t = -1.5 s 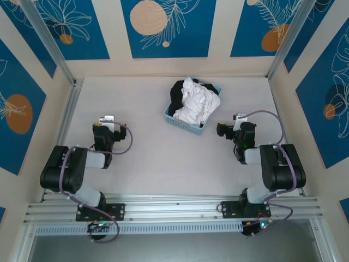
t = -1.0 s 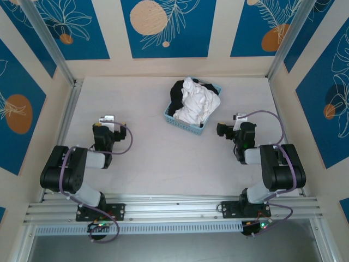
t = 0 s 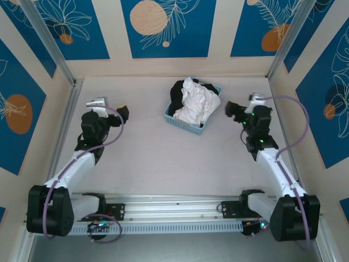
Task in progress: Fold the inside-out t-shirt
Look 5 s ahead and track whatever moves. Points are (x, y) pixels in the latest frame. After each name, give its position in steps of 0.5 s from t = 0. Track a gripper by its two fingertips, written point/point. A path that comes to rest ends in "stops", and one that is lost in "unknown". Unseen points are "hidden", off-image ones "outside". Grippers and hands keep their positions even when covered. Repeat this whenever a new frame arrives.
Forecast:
white t-shirt: (196, 103) (194, 86) (191, 70) (158, 89) (137, 123) (133, 130) (133, 130) (133, 130) (133, 130) (133, 130) (136, 127)
light blue plastic basket: (193, 106) (193, 106) (193, 106) (193, 106) (193, 106) (193, 106) (197, 104) (233, 99) (259, 95) stops
black garment: (191, 102) (191, 102) (191, 102) (191, 102) (191, 102) (191, 102) (197, 100) (230, 95) (255, 91) stops
robot's left gripper: (106, 107)/(124, 106) (129, 116)/(145, 116) (121, 115)/(138, 114) (91, 116)/(110, 109) (94, 120)/(113, 113) (108, 124)/(126, 119) (108, 125)/(126, 121) (108, 126)/(126, 122) (108, 132)/(126, 127) (106, 149)/(122, 143) (118, 154)/(121, 153)
robot's right gripper: (231, 102)/(248, 106) (193, 106)/(202, 105) (202, 71)/(202, 71) (151, 64)/(152, 64) (191, 109)/(206, 108) (157, 112)/(169, 109) (167, 106)/(177, 105) (218, 101)/(220, 101) (233, 102)/(244, 101) (172, 129)/(184, 124) (171, 135)/(171, 135)

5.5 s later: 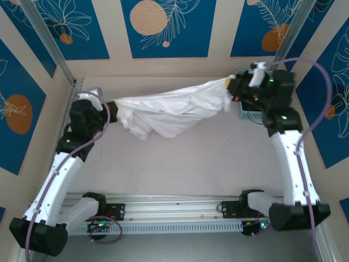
white t-shirt: (170, 108) (190, 116) (185, 132) (185, 132) (185, 132) (179, 126) (145, 136) (137, 139) (149, 129) (172, 113) (200, 106)
robot's left gripper: (115, 104)/(115, 104) (122, 87)/(122, 87) (131, 119)/(131, 119) (133, 119)/(133, 119) (132, 119)/(132, 119) (117, 92)/(117, 92) (121, 95)/(121, 95) (122, 98)/(122, 98) (122, 98)/(122, 98) (104, 91)/(104, 91) (149, 104)/(149, 104)
robot's right gripper: (226, 81)/(226, 81) (243, 74)/(243, 74) (211, 107)/(216, 109) (208, 117)/(216, 118) (210, 112)/(210, 112) (262, 57)/(263, 57) (209, 80)/(214, 79) (173, 147)/(183, 145) (179, 157)/(179, 157) (226, 73)/(227, 73) (265, 51)/(265, 51)

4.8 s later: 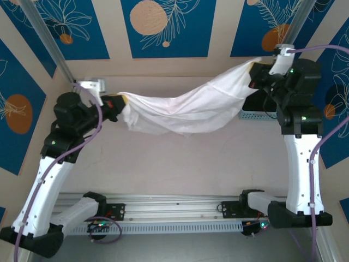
white t-shirt: (194, 106) (210, 107) (185, 118) (175, 122) (173, 122) (171, 122) (170, 122) (172, 113) (181, 115) (172, 94) (167, 92)
robot's left gripper: (126, 96)/(126, 96) (152, 106)/(152, 106) (134, 129)/(134, 129) (127, 135)/(127, 135) (124, 135)/(124, 135) (117, 145)/(124, 142) (119, 155)/(126, 152) (121, 127)/(121, 127) (90, 77)/(90, 77) (114, 58)/(114, 58) (93, 56)/(93, 56)
robot's right gripper: (254, 63)/(254, 63) (222, 36)/(222, 36) (174, 100)/(183, 99) (185, 153)/(195, 152) (191, 152)/(191, 152) (193, 141)/(194, 141) (193, 141)/(193, 141) (206, 116)/(206, 116) (257, 80)/(257, 80) (223, 57)/(224, 57) (237, 51)/(237, 50)

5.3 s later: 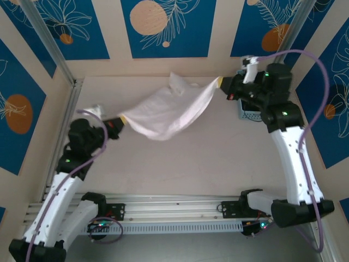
white t-shirt: (170, 108) (174, 119) (174, 120) (174, 120) (174, 120) (175, 120) (175, 120) (175, 120) (175, 120) (175, 116) (175, 93)
robot's left gripper: (123, 117)/(123, 117) (142, 142)/(152, 144) (187, 145)/(193, 151) (192, 146)/(193, 147) (186, 141)/(186, 141) (164, 124)/(164, 124) (148, 119)/(148, 119) (145, 124)/(145, 124) (149, 136)/(151, 136) (151, 134)/(151, 134) (106, 75)/(106, 75)
robot's right gripper: (219, 79)/(220, 79) (189, 105)/(189, 105) (194, 104)/(194, 104) (198, 102)/(198, 102) (199, 101)/(199, 102) (193, 101)/(200, 103) (191, 141)/(199, 143) (188, 141)/(193, 142) (191, 140)/(192, 140) (193, 139)/(194, 139) (243, 85)/(244, 85)

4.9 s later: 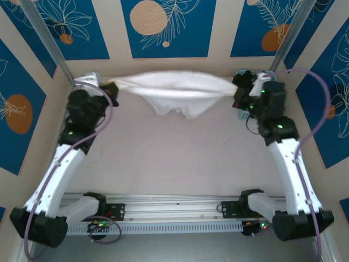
white t-shirt: (176, 91) (169, 112) (166, 94) (162, 76) (170, 100) (169, 77) (167, 80) (167, 112) (167, 116) stops
robot's left gripper: (114, 82)/(114, 82) (96, 71)/(96, 71) (113, 53)/(113, 53) (57, 47)/(57, 47) (96, 34)/(96, 34) outside (119, 100)/(119, 100) (141, 150)/(151, 153) (181, 136)/(187, 144) (187, 132)/(187, 132) (175, 118)/(175, 118)
robot's right gripper: (237, 91)/(237, 91) (254, 80)/(254, 80) (237, 63)/(237, 63) (281, 54)/(281, 54) (262, 37)/(263, 37) (252, 2)/(253, 2) (235, 73)/(236, 73) (218, 123)/(218, 123) (220, 123)/(220, 123) (219, 128)/(232, 131) (177, 153)/(185, 147)

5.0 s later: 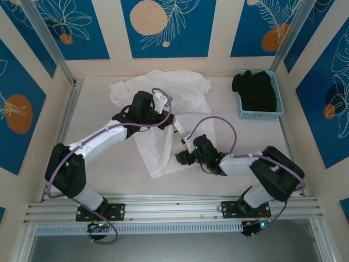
white t-shirt: (166, 117) (165, 116) (165, 117) (165, 120) (165, 119) (166, 121) (168, 129) (171, 135) (171, 137) (169, 141) (170, 145)
robot's left gripper: (175, 118)/(175, 118) (174, 116)/(175, 116) (178, 116)/(178, 116) (192, 104)/(192, 104) (168, 84)/(168, 84) (130, 86)/(130, 86) (125, 133)/(127, 133) (141, 112)/(152, 111) (155, 121)/(155, 121) (128, 117)/(128, 117) (140, 127)/(150, 127)
robot's right gripper: (177, 153)/(185, 147) (167, 141)/(174, 136) (164, 128)/(172, 122) (159, 127)/(172, 120) (170, 125)/(171, 125) (168, 120)/(168, 120) (168, 115)/(168, 114) (171, 122)/(171, 122) (176, 118)/(177, 117) (188, 109)/(188, 109) (185, 129)/(185, 129)

